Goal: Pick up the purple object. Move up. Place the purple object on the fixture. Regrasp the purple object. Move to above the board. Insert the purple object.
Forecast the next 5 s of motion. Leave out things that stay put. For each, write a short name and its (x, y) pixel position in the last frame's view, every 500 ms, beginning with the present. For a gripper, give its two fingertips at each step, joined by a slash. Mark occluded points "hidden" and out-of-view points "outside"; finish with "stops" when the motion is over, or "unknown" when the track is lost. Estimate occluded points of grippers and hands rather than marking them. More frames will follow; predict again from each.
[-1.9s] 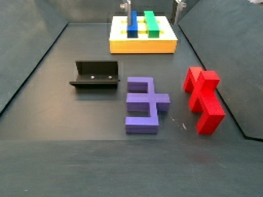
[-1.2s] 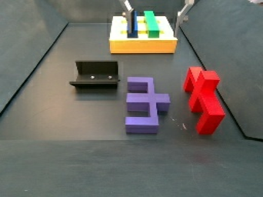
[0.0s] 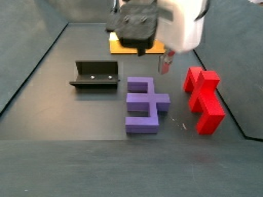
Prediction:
purple three-pronged block: (146, 104) (146, 104) (146, 104) (146, 104) (146, 104) (146, 104) (144, 104) (143, 103) (140, 101) (138, 88) (134, 82)
gripper: (141, 55)/(161, 71) (148, 68)/(157, 87) (157, 80)/(165, 103) (158, 88)/(163, 111) (158, 90)/(162, 113) (158, 91)/(162, 114) (158, 97)/(159, 108) (156, 97)/(158, 107) (153, 96)/(155, 106) (154, 82)/(156, 92) (152, 77)/(153, 87)

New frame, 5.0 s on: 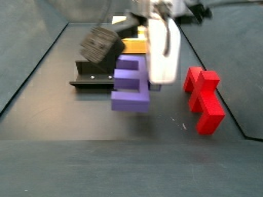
purple three-pronged block: (134, 82) (125, 60) (120, 42) (116, 30) (113, 23) (108, 18) (104, 15) (101, 20) (96, 32) (93, 49) (94, 61)
gripper: (152, 77)/(153, 87) (143, 49)/(145, 59) (137, 23)/(141, 33) (129, 10)/(137, 20) (119, 4)/(129, 13) outside/(124, 6) outside/(117, 1) outside (81, 8)/(97, 11) (84, 33)/(99, 35) (88, 46)/(102, 47)

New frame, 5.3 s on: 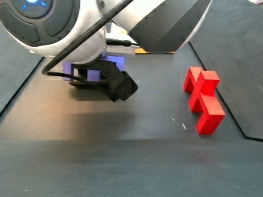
gripper: (86, 48)/(100, 50) (75, 47)/(106, 49) (73, 42)/(104, 44) (73, 42)/(104, 43) (73, 43)/(105, 45) (74, 40)/(106, 41) (73, 38)/(105, 38) (76, 45)/(106, 44) (80, 52)/(110, 52) (78, 54)/(108, 55) (80, 56)/(110, 56)

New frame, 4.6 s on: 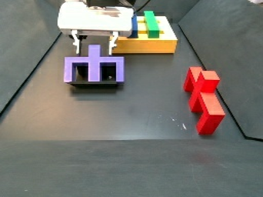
purple three-pronged block: (94, 67) (94, 66) (98, 65) (100, 65) (102, 65) (94, 20) hidden hidden hidden hidden hidden
gripper: (79, 54)/(109, 55) (86, 56)/(104, 56) (92, 54)/(105, 54) (93, 56)/(106, 56) (96, 56)/(109, 56) (88, 16)/(104, 16) outside outside outside outside outside

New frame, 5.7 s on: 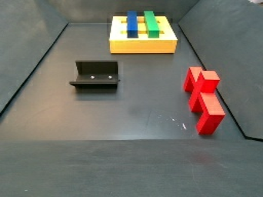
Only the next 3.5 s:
purple three-pronged block: hidden hidden hidden (139, 1) (140, 3) (141, 6) (141, 11) (141, 12)
gripper: outside outside outside outside outside outside (135, 0)/(145, 0) (136, 1)/(145, 1)

